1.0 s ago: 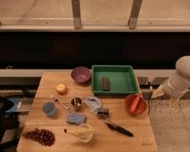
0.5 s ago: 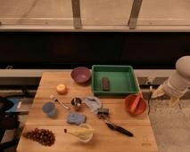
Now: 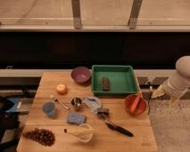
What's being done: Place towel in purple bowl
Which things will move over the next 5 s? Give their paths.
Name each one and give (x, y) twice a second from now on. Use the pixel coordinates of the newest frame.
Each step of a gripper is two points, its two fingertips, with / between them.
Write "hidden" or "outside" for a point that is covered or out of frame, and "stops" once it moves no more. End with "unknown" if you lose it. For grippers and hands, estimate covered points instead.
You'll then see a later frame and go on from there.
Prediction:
robot's right gripper: (154, 97)/(173, 106) (154, 97)/(173, 106) (154, 97)/(173, 106) (150, 95)/(168, 104) (128, 92)/(146, 96) (105, 94)/(122, 93) (104, 95)/(121, 93) (99, 93)/(115, 91) (86, 94)/(100, 91) (86, 95)/(100, 91) (86, 100)/(100, 97)

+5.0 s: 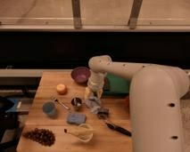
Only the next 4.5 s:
light blue-grey towel: (93, 104) (93, 104) (92, 105) (92, 104) (92, 95) (91, 81) (84, 73) (79, 71) stops
robot's right gripper: (86, 100)/(100, 97) (88, 104)/(101, 101) (91, 104)/(98, 103) (93, 102)/(94, 102) (95, 94)/(96, 94) (95, 80)/(96, 80) (88, 72)/(89, 72) (83, 71)/(84, 70) (79, 71)/(87, 70) (76, 71)/(90, 70)

